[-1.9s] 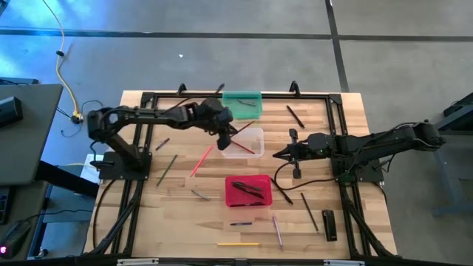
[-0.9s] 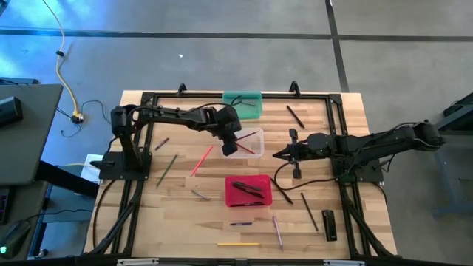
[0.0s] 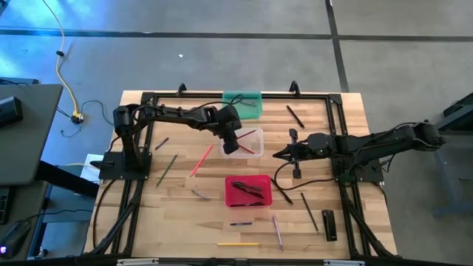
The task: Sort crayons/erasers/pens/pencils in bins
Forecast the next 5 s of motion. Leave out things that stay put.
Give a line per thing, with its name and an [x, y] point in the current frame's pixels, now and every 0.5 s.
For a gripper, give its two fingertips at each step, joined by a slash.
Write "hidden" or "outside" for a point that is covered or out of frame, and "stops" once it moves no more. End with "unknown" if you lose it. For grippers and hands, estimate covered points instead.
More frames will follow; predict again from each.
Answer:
robot's left gripper: [236, 138]/[236, 138] [237, 140]/[237, 140] [237, 139]/[238, 140] [240, 132]/[240, 132] [239, 135]/[239, 135] [228, 142]/[228, 142] [214, 143]/[214, 143] [213, 144]/[213, 144] [212, 160]/[212, 160] stops
robot's right gripper: [273, 156]/[273, 156] [273, 156]/[273, 156] [273, 156]/[273, 156] [273, 156]/[273, 156] [271, 154]/[271, 154] [271, 148]/[271, 148] [272, 152]/[272, 152] [282, 168]/[282, 168] [273, 189]/[273, 189] [270, 196]/[270, 196] [289, 201]/[289, 201]

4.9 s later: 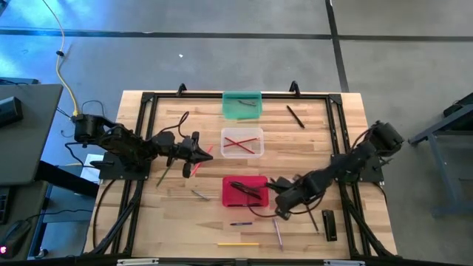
dark pencil: [310, 212] [310, 212] [311, 211] [312, 211] [305, 202] [287, 187] [265, 169] [242, 151] [242, 152] [242, 153] [240, 147]
robot's left gripper: [213, 158]/[213, 158] [213, 157]/[213, 157] [213, 158]/[213, 158] [213, 158]/[213, 158] [213, 158]/[213, 158] [213, 157]/[213, 157] [213, 156]/[213, 156] [227, 156]/[225, 159] [239, 156]/[237, 164] [248, 159]/[247, 163] [243, 150]/[243, 150]
robot's right gripper: [283, 200]/[283, 200] [303, 205]/[303, 205] [302, 202]/[307, 199] [305, 199]/[306, 199] [299, 195]/[300, 194] [282, 170]/[282, 170] [260, 149]/[260, 149] [243, 145]/[243, 145] [243, 147]/[243, 147] [243, 148]/[243, 147] [249, 147]/[250, 140]

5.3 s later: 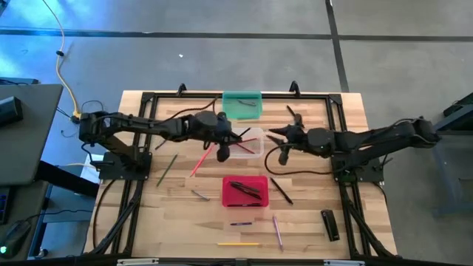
robot's left gripper: [242, 140]/[242, 140] [245, 141]/[245, 141] [244, 140]/[244, 140] [242, 140]/[242, 140] [242, 140]/[242, 140] [243, 140]/[244, 141] [244, 140]/[244, 140] [247, 142]/[247, 142] [228, 147]/[228, 147] [212, 146]/[212, 146] [212, 146]/[212, 146]
robot's right gripper: [267, 135]/[269, 131] [277, 142]/[277, 142] [278, 145]/[278, 145] [278, 145]/[278, 145] [278, 145]/[278, 145] [278, 145]/[278, 145] [278, 145]/[278, 145] [279, 149]/[279, 149] [281, 149]/[281, 149] [273, 165]/[273, 165] [281, 193]/[284, 189]

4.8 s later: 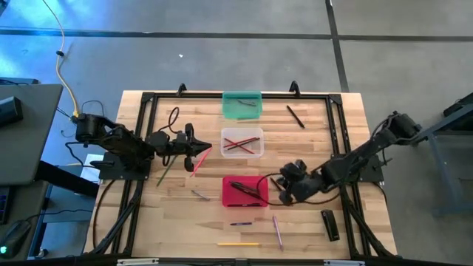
black pen: [282, 191] [282, 191] [282, 190] [286, 186] [278, 185] [262, 186] [245, 187] stops
robot's right gripper: [276, 182]/[276, 181] [282, 196]/[288, 190] [284, 191]/[286, 188] [289, 187]/[289, 186] [282, 181]/[282, 180] [258, 183]/[259, 182] [247, 191]/[247, 190] [245, 193]/[246, 192] [246, 192]/[246, 191] [249, 195]/[250, 191] [256, 173]/[256, 173]

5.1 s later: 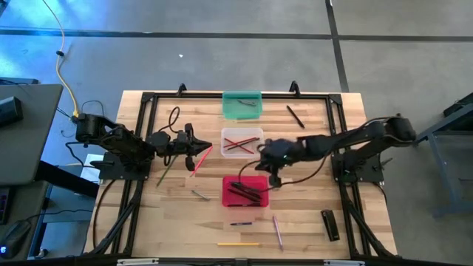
dark gray crayon: hidden hidden hidden hidden [163, 144] [163, 144] [163, 144] [163, 144] [167, 142] [190, 134] [199, 129]
robot's left gripper: [212, 145]/[212, 145] [214, 146]/[214, 146] [214, 149]/[214, 149] [203, 156]/[203, 156] [177, 140]/[177, 140] [166, 135]/[170, 138] [167, 135]/[170, 138] [166, 138]/[169, 141] [170, 140]/[170, 140] [198, 126]/[198, 126] [208, 122]/[208, 122]
robot's right gripper: [255, 168]/[255, 168] [262, 150]/[262, 150] [266, 155]/[266, 155] stops

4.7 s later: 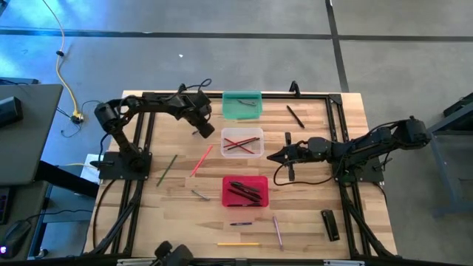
dark gray crayon: [199, 130] [200, 128] [200, 127] [200, 127] [201, 127] [201, 125] [203, 114] [219, 102] [242, 103] [247, 105] [249, 104]
robot's left gripper: [204, 124]/[205, 124] [206, 121]/[207, 122] [195, 124]/[197, 128] [195, 125]/[198, 129] [196, 128]/[198, 131] [197, 128]/[197, 128] [199, 116]/[199, 117] [225, 103]/[225, 103] [240, 105]/[240, 105] [239, 109]/[239, 109] [238, 106]/[239, 108]

